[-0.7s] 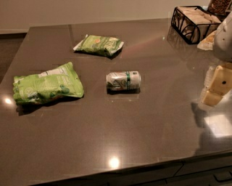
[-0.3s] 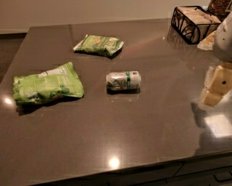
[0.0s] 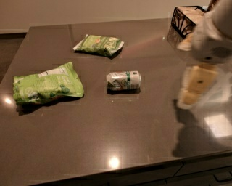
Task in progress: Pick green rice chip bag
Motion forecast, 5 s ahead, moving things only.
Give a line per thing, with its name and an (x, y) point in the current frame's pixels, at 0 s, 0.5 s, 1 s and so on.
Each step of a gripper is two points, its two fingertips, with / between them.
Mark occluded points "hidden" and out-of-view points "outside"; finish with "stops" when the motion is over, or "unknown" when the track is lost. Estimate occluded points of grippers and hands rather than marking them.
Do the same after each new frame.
large green rice chip bag: (49, 86) (49, 86) (49, 86) (49, 86) (49, 86) (49, 86) (49, 86) (46, 85) (40, 81) (41, 69) (49, 55)
robot gripper with beige fingers: (183, 107)/(186, 84) (137, 106)/(140, 83) (103, 105)/(106, 82) (76, 105)/(79, 81) (51, 106)/(57, 82) (38, 108)/(42, 84) (34, 106)/(38, 88) (32, 101)/(34, 90) (28, 93)/(29, 88) (30, 79)/(31, 74) (39, 63)/(40, 58)

